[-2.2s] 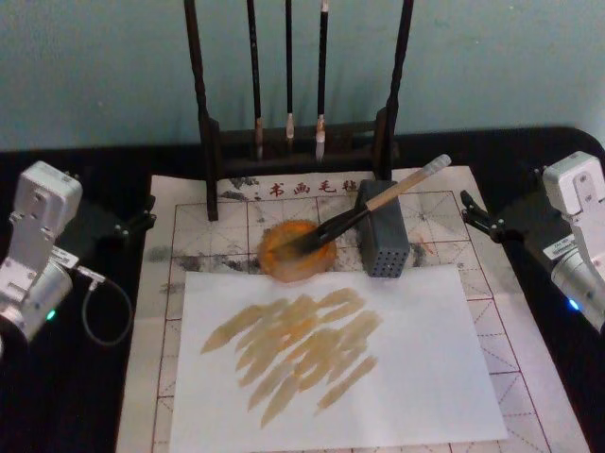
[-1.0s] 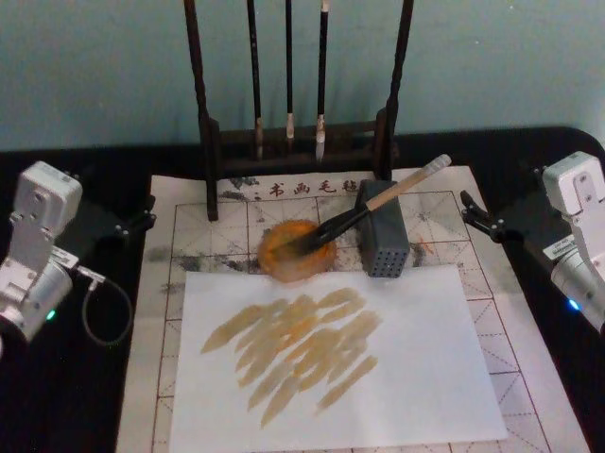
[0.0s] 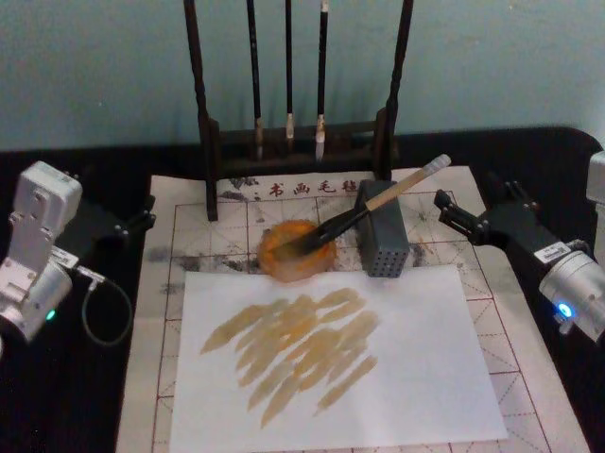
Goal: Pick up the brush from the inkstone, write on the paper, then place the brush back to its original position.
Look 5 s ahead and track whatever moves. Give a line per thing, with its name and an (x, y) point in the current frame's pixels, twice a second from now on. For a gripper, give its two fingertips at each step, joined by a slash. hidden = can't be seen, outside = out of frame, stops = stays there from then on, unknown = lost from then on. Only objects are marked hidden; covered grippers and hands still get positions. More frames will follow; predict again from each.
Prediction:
robot's right gripper: (442, 192)/(489, 174) (427, 178)/(464, 177) (421, 163)/(446, 173) (409, 160)/(431, 173) (406, 162)/(426, 175) (408, 159)/(428, 173) (408, 159)/(427, 173) (408, 160)/(426, 172) (413, 163)/(421, 169) stops

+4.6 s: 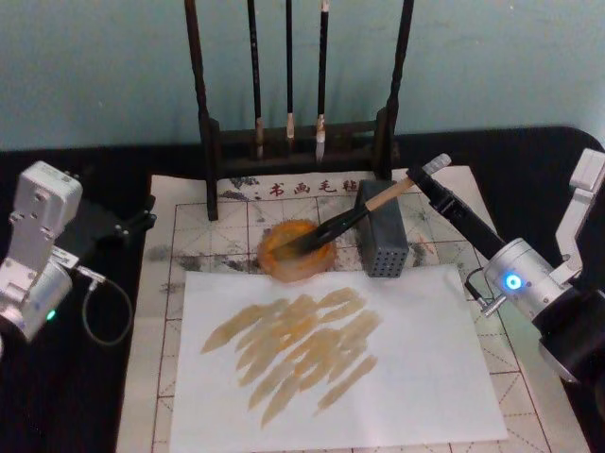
large calligraphy brush with wooden handle: (357, 211) (357, 210) (368, 199) (377, 194) (376, 222) (365, 263) (359, 289) (354, 311) (350, 316) (346, 322) (345, 325)
robot's right gripper: (416, 166)/(420, 169) (417, 164)/(420, 167) (428, 144)/(431, 147) (443, 138)/(446, 140) (430, 156)/(433, 156) (409, 193)/(412, 191) (397, 222)/(399, 218) (384, 237)/(386, 232) (373, 245)/(375, 239) (368, 250)/(370, 245) (370, 250)/(372, 245)

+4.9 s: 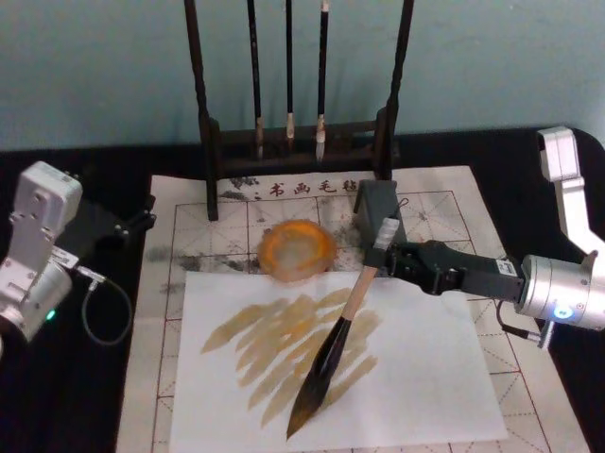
large calligraphy brush with wooden handle: (343, 327) (352, 317) (361, 307) (368, 296) (369, 281) (370, 265) (368, 245) (361, 218) (357, 203) (355, 205) (356, 208)
robot's right gripper: (369, 251)/(371, 246) (378, 243)/(380, 239) (390, 236)/(392, 232) (403, 227)/(405, 223) (413, 213)/(415, 210) (415, 197)/(417, 195) (413, 174)/(416, 173) (410, 152)/(414, 154) (408, 151)/(413, 153) (408, 155)/(413, 157) (411, 162)/(415, 166)

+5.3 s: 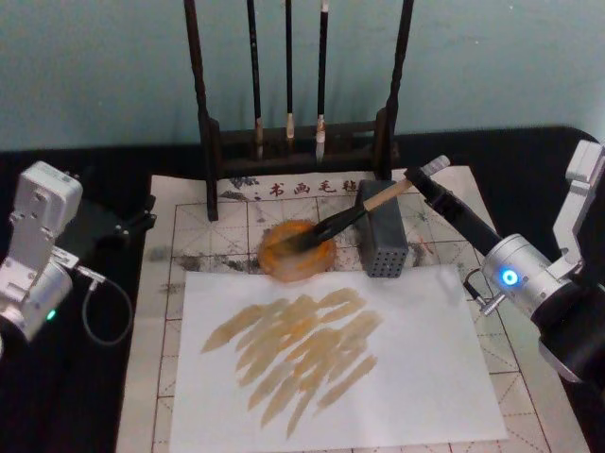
robot's right gripper: (414, 168)/(419, 171) (417, 173)/(422, 176) (416, 173)/(422, 177) (415, 173)/(421, 177) (408, 167)/(426, 180) (405, 165)/(430, 183) (407, 166)/(433, 183) (419, 181)/(447, 192) (428, 202)/(463, 201) (435, 196)/(480, 187) (438, 193)/(486, 184)

